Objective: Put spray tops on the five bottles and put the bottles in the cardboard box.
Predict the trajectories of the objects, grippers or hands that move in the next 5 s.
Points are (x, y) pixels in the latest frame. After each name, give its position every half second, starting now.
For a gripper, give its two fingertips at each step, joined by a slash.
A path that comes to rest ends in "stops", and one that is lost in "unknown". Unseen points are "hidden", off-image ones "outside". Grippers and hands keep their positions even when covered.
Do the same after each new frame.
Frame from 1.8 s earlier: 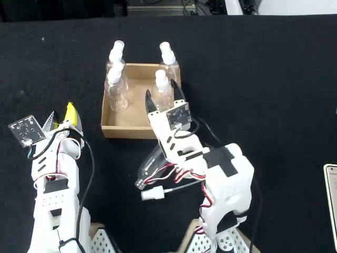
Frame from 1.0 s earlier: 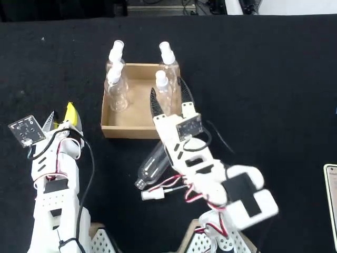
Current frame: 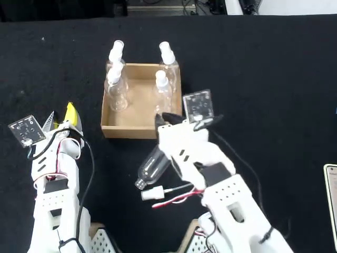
right gripper: (157, 114)/(163, 113) (151, 114)/(157, 113) (152, 112)/(157, 110) (159, 108)/(163, 106) (158, 109)/(163, 108) (156, 113)/(161, 111) (155, 111)/(160, 110) (161, 109)/(165, 108) (161, 110)/(165, 108) stops

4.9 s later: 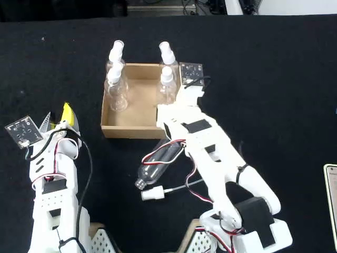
right gripper: (162, 112)/(166, 111) (162, 113)/(166, 111) (162, 113)/(166, 111) (162, 113)/(166, 111) (161, 112)/(166, 111) (161, 113)/(166, 111) (161, 112)/(167, 110) (160, 111)/(169, 108) (160, 108)/(171, 105) (160, 103)/(170, 100) (163, 115)/(171, 109)

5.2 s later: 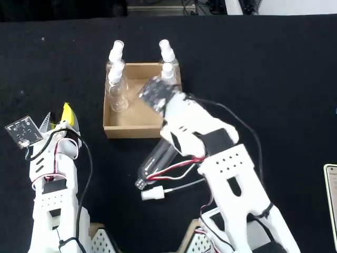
clear plastic bottle: (157, 162) (157, 162) (157, 162) (157, 162) (156, 173) (193, 166) (241, 155) (278, 157) (283, 157) (277, 154) (281, 153)
left gripper: (51, 112)/(66, 103) (26, 122)/(38, 108) (15, 129)/(23, 112) (15, 129)/(23, 112) (14, 129)/(22, 111) (14, 129)/(22, 111) (14, 129)/(22, 111) (16, 128)/(24, 111) (18, 127)/(26, 110) stops
right gripper: (164, 124)/(172, 116) (170, 149)/(170, 137) (166, 166)/(157, 149) (166, 168)/(152, 151) (163, 178)/(155, 163) (197, 173)/(195, 157) (241, 163)/(245, 147) (272, 162)/(284, 149) (275, 161)/(291, 151) (269, 158)/(285, 148) (273, 156)/(290, 146)

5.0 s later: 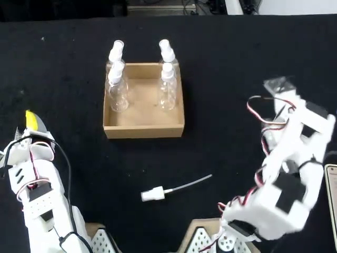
clear plastic bottle: (281, 153) (283, 122) (307, 137) (327, 155) (334, 163) (334, 164) (310, 160) (268, 152) (227, 145) (219, 144) (219, 144)
white spray top with tube: (166, 190) (166, 190) (166, 190) hidden hidden hidden hidden hidden (48, 154) (50, 155) (52, 156)
left gripper: (18, 126)/(27, 110) (16, 103)/(32, 95) (112, 153)/(128, 156) (152, 182)/(160, 199) (157, 190)/(161, 204) (144, 177)/(149, 188) (118, 168)/(125, 176) (84, 164)/(95, 169) (51, 161)/(65, 161) (42, 160)/(54, 156) (38, 160)/(47, 152)
right gripper: (273, 156)/(290, 146) (273, 119)/(293, 118) (295, 132)/(317, 130) (316, 150)/(334, 146) (324, 157)/(336, 153) (324, 158)/(336, 154) (300, 154)/(314, 151) (259, 148)/(275, 146) (218, 142)/(236, 141) (210, 141)/(228, 140) (210, 141)/(228, 141)

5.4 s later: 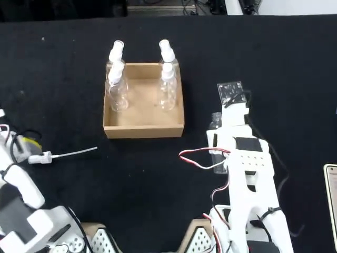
clear plastic bottle: (219, 144) (217, 141) (216, 139) (203, 136) (181, 132) (164, 130) (164, 130) (163, 129) (164, 129) (165, 129) (190, 123)
white spray top with tube: (53, 157) (42, 157) (31, 157) (52, 128) (95, 80) (133, 44) (147, 54) (154, 77) (159, 92) (160, 97) (188, 94)
left gripper: (36, 160)/(41, 149) (25, 155)/(31, 147) (13, 151)/(21, 145) (36, 118)/(48, 113) (82, 67)/(99, 61) (123, 27)/(143, 22) (140, 36)/(157, 32) (149, 59)/(166, 57) (152, 74)/(173, 75) (145, 78)/(179, 81) (121, 88)/(150, 89)
right gripper: (210, 141)/(228, 141) (209, 139)/(227, 138) (207, 136)/(226, 135) (192, 133)/(211, 128) (167, 129)/(187, 118) (147, 125)/(168, 110) (147, 125)/(168, 110) (146, 124)/(168, 109) (146, 124)/(168, 109) (146, 127)/(169, 109) (173, 116)/(197, 105)

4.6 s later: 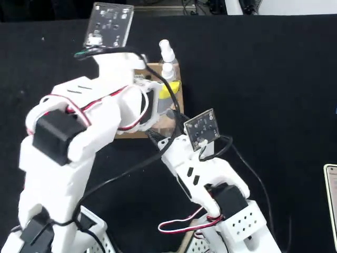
clear plastic bottle: (165, 129) (196, 121) (228, 113) (260, 104) (266, 108) (270, 112) (271, 113) (274, 113) (275, 116) stops
white spray top with tube: (160, 98) (195, 93) (230, 88) (265, 83) (272, 90) (275, 96) (276, 98) (280, 99) (280, 103) stops
left gripper: (143, 79)/(180, 82) (115, 90)/(143, 91) (88, 102)/(106, 100) (60, 113)/(69, 109) (60, 117)/(70, 112) stops
right gripper: (146, 127)/(169, 110) (179, 113)/(204, 103) (213, 100)/(238, 97) (246, 86)/(273, 91) (254, 90)/(280, 96) (259, 95)/(284, 102) (260, 96)/(286, 102) (261, 97)/(292, 104) (263, 95)/(296, 105) (263, 96)/(298, 107) (263, 98)/(298, 109)

